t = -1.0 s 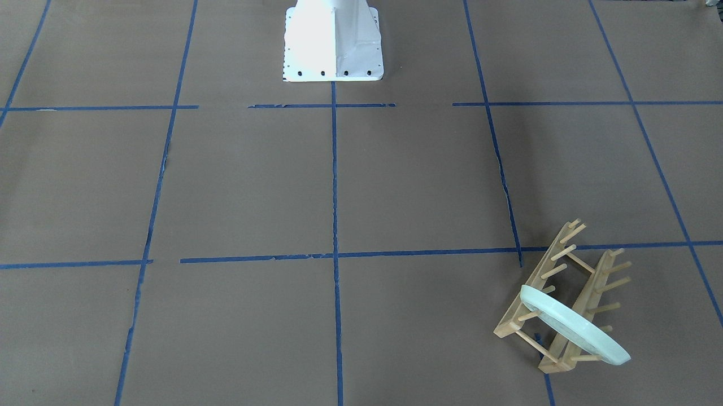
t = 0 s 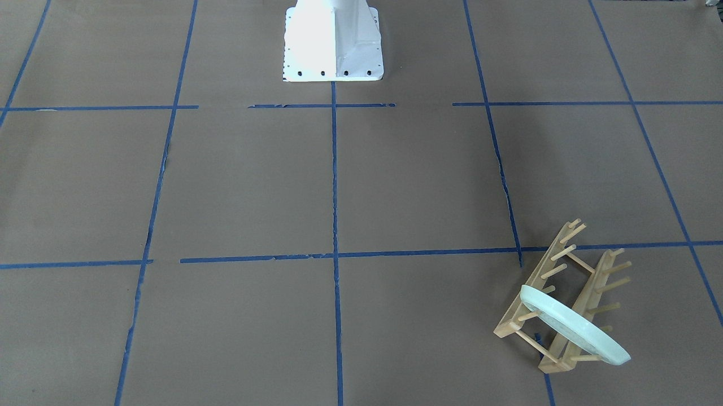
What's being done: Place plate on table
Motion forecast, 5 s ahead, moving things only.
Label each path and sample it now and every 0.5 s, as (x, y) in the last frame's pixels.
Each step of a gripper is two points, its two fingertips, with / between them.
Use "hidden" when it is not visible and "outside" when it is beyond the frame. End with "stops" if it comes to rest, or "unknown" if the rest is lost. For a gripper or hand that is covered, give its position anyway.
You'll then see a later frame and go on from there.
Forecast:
pale green plate: (574, 325) (574, 325) (574, 325) (574, 325) (574, 325) (574, 325) (584, 324) (574, 311) (540, 286) (506, 259) (468, 219)
robot's left gripper: outside outside outside (696, 266)/(680, 270) (640, 303)/(649, 322) (599, 324)/(606, 344) (598, 334)/(599, 340) (625, 332)/(625, 333) (621, 308)/(621, 309) (507, 280)/(506, 281) (435, 228)/(434, 229)

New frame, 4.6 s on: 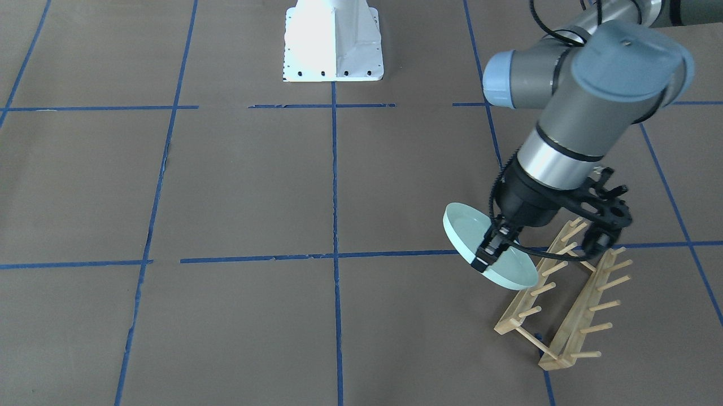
pale green plate: (490, 246) (462, 211) (433, 176) (426, 169) (423, 167) stops
robot's left gripper: (482, 268)/(481, 269) (427, 220)/(426, 221) (401, 197)/(401, 197) (393, 182)/(389, 185) (439, 176)/(404, 192) (652, 203)/(593, 208) outside outside outside stops

